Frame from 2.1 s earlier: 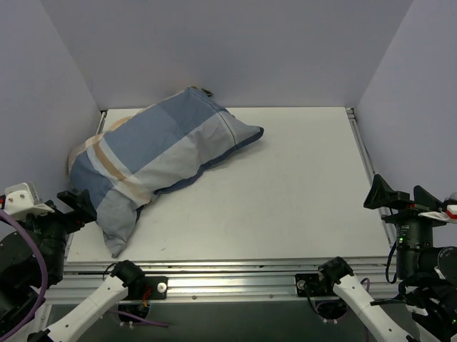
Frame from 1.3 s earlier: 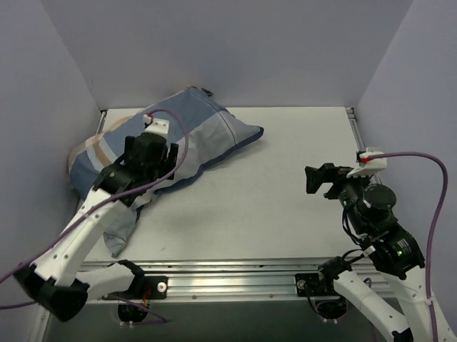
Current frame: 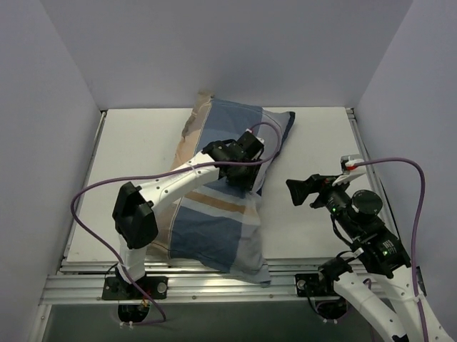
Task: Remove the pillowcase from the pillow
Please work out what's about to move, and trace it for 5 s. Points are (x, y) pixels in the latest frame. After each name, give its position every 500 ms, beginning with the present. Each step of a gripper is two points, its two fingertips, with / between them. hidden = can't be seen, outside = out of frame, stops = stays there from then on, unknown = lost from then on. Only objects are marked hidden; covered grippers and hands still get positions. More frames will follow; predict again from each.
blue plaid pillowcase: (220, 190) (217, 192) (215, 192) (221, 191) (264, 181) (272, 179) (259, 190) (260, 195) (259, 188) (268, 173) (268, 173)
robot's left gripper: (239, 184)/(250, 188) (200, 147)/(223, 148) (175, 182)/(194, 178) (184, 187)/(200, 182) (228, 186)/(243, 184) (220, 195)/(235, 190) (169, 189)/(188, 184) (170, 160)/(192, 156) (184, 182)/(202, 175) (186, 200)/(204, 197) (181, 198)/(198, 192)
robot's right gripper: (286, 180)/(313, 176) (281, 172)/(308, 175) (256, 159)/(278, 166) (241, 166)/(248, 168) (264, 141)/(267, 141) (241, 164)/(243, 164) (199, 203)/(216, 190) (236, 213)/(260, 204) (266, 190)/(291, 193) (281, 161)/(307, 164) (222, 172)/(248, 162)

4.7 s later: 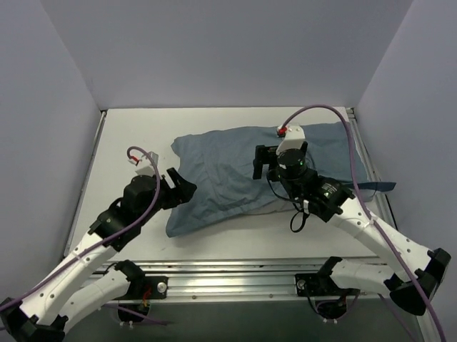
blue plaid pillowcase: (268, 173) (268, 173) (271, 172) (276, 172) (277, 172) (277, 172) (277, 172) (278, 172) (270, 168) stops
white pillow: hidden hidden hidden (275, 172) (275, 172) (275, 172) (275, 172) (275, 171) (268, 168) stops
robot's left gripper: (177, 191)/(196, 186) (187, 197)/(203, 193) (194, 206)/(194, 206) (193, 200)/(193, 200) (194, 186)/(211, 185) (224, 168)/(242, 170) (232, 166)/(241, 167) (199, 174)/(199, 174) (196, 188)/(196, 188) (201, 189)/(201, 189) (201, 191)/(201, 191)
robot's right gripper: (255, 161)/(282, 158) (213, 183)/(236, 171) (228, 175)/(240, 170) (269, 176)/(271, 176) (265, 182)/(266, 182) (263, 181)/(265, 181) (263, 179)/(265, 180) (271, 179)/(273, 180) (265, 179)/(268, 179) (219, 170)/(238, 162) (211, 186)/(235, 176)

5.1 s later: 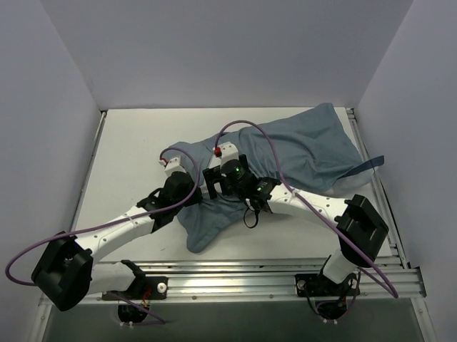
blue plaid pillowcase: (267, 169) (267, 168) (267, 168) (266, 168) (261, 164) (265, 154) (265, 155) (258, 166) stops
white pillow: (264, 169) (264, 168) (264, 168) (263, 168) (260, 164) (263, 155) (263, 155) (259, 165) stops
robot's left gripper: (201, 191)/(201, 191) (196, 194)/(196, 194) (190, 197)/(190, 197) (184, 198)/(184, 198) (191, 205)/(191, 205) (207, 205)/(207, 205) (210, 206)/(210, 206) (213, 206)/(213, 206) (206, 221)/(206, 221) stops
robot's right gripper: (210, 186)/(234, 175) (214, 188)/(238, 177) (215, 191)/(238, 178) (215, 191)/(238, 179) (216, 187)/(219, 185) (230, 165)/(233, 164) (244, 130)/(246, 131) (229, 143)/(234, 143) (215, 187)/(234, 183) (217, 208)/(243, 205) (219, 212)/(227, 211)

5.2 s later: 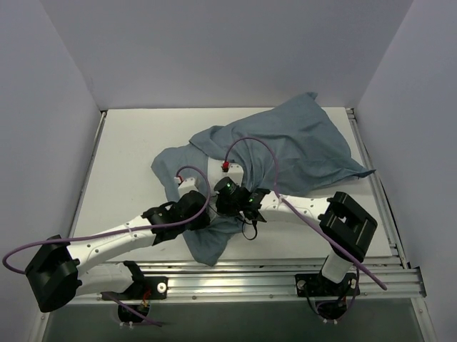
blue plaid pillowcase: (257, 167) (255, 158) (251, 152) (252, 151) (255, 154) (258, 164) (261, 161) (261, 161) (262, 160) (262, 158) (260, 154)
white pillow: (257, 167) (255, 158) (251, 152) (252, 149) (255, 153) (259, 166) (261, 164) (261, 164) (262, 163) (261, 159) (258, 154)
robot's left gripper: (209, 219)/(209, 219) (212, 208)/(212, 208) (219, 201)/(219, 201) (221, 199)/(221, 199) (221, 214)/(221, 214) (220, 213)/(220, 213) (219, 216)/(219, 216) (219, 215)/(219, 215) (219, 216)/(219, 216) (222, 211)/(222, 211) (221, 201)/(221, 201)
robot's right gripper: (218, 204)/(221, 204) (220, 177)/(223, 177) (219, 164)/(222, 165) (222, 154)/(224, 155) (233, 99)/(234, 100) (231, 145)/(234, 146) (224, 207)/(246, 199) (223, 216)/(248, 204) (232, 211)/(244, 206) (227, 196)/(230, 196) (219, 172)/(222, 172)

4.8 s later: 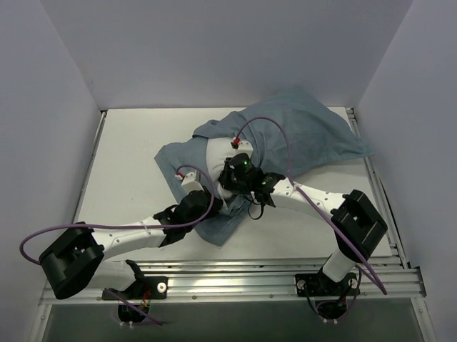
blue plaid pillowcase: (260, 155) (262, 161) (265, 166) (268, 167) (271, 166) (273, 167) (269, 171) (267, 172) (238, 182) (201, 170) (197, 170)
white pillow: (258, 155) (261, 159) (266, 165) (270, 168) (268, 166) (264, 166) (260, 175) (261, 187) (251, 195) (218, 173) (216, 171)
robot's left gripper: (222, 203)/(222, 203) (214, 202)/(214, 202) (201, 213)/(212, 208) (201, 184)/(220, 182) (202, 182)/(206, 181) (181, 193)/(183, 193) (169, 188)/(188, 180) (201, 158)/(221, 155) (215, 197)/(234, 196) (205, 192)/(224, 188) (188, 189)/(208, 184)
robot's right gripper: (220, 178)/(223, 178) (230, 177)/(232, 177) (256, 212)/(259, 211) (251, 211)/(254, 211) (252, 209)/(254, 208) (274, 190)/(277, 190) (274, 207)/(288, 204) (278, 182)/(308, 187) (251, 168)/(274, 167) (214, 142)/(235, 135) (248, 171)/(275, 165)

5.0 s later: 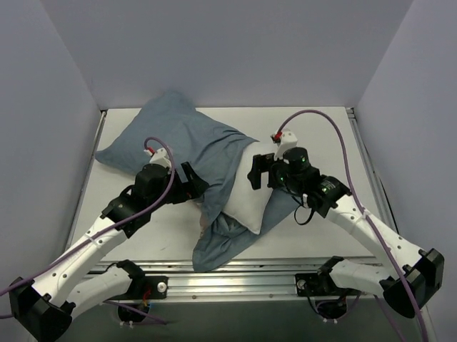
blue plaid pillowcase: (197, 170) (197, 170) (194, 168) (201, 168) (201, 170) (201, 169) (196, 163) (191, 160) (185, 165) (173, 172) (174, 180)
white pillow: (216, 171) (216, 171) (216, 167) (238, 167) (236, 175) (234, 181) (231, 178) (228, 175) (225, 172) (220, 167) (221, 165)
robot's left gripper: (188, 189)/(208, 185) (203, 190)/(223, 190) (209, 192)/(218, 193) (185, 176)/(187, 175) (185, 189)/(205, 186) (215, 133)/(237, 141) (248, 131)/(266, 142) (252, 142)/(260, 147) (232, 132)/(233, 132) (189, 126)/(191, 126) (202, 124)/(224, 128)
robot's right gripper: (248, 175)/(274, 169) (239, 202)/(260, 201) (246, 198)/(248, 198) (277, 182)/(280, 182) (270, 214)/(279, 212) (278, 180)/(305, 185) (276, 167)/(296, 177) (278, 166)/(280, 167) (283, 172)/(285, 173) (310, 173)/(312, 173) (277, 179)/(297, 181)

